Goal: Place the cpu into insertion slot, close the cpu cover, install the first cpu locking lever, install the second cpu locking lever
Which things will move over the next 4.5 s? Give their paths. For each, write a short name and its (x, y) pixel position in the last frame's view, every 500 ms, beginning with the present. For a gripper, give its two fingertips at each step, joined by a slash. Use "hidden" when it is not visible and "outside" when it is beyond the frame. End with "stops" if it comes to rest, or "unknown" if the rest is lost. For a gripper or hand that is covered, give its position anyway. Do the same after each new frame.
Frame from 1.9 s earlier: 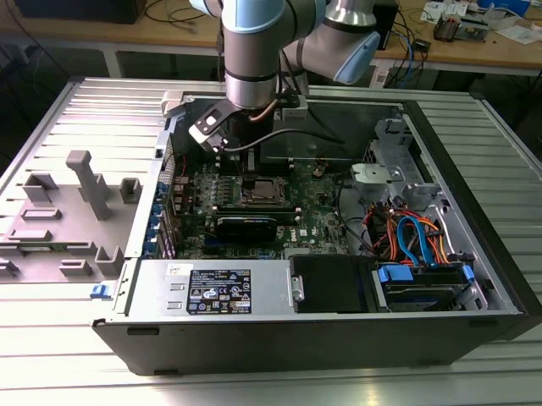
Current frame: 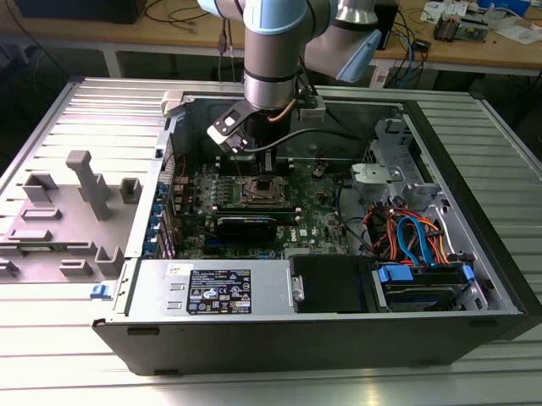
gripper: (263, 187)/(263, 187) (263, 187)/(263, 187) (263, 187)/(263, 187) (263, 187)/(263, 186) (263, 185)/(263, 185) (263, 183)/(263, 183) (263, 180)/(263, 180) (264, 175)/(264, 175) stops

